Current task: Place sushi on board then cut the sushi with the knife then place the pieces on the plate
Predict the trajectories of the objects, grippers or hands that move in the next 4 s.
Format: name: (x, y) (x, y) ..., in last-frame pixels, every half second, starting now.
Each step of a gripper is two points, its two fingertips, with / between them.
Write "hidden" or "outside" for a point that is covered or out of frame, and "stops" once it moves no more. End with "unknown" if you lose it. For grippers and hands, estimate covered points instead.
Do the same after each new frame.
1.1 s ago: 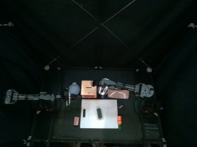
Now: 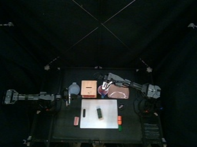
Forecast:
red plastic knife: (104, 88) (109, 84) (109, 90) (107, 96) (104, 102) (102, 106) (100, 106) stops
robot's left gripper: (80, 97)/(80, 97) (79, 96)/(79, 96) (79, 95)/(79, 95) (81, 101)/(81, 101) (85, 100)/(84, 107) (89, 102)/(88, 109) (92, 105)/(92, 112) (94, 105)/(94, 111) (94, 104)/(94, 111)
robot's right gripper: (107, 85)/(108, 84) (114, 85)/(115, 83) (115, 93)/(115, 92) (114, 100)/(114, 99) (110, 106)/(110, 105) (107, 106)/(107, 105) (106, 107)/(106, 106) stops

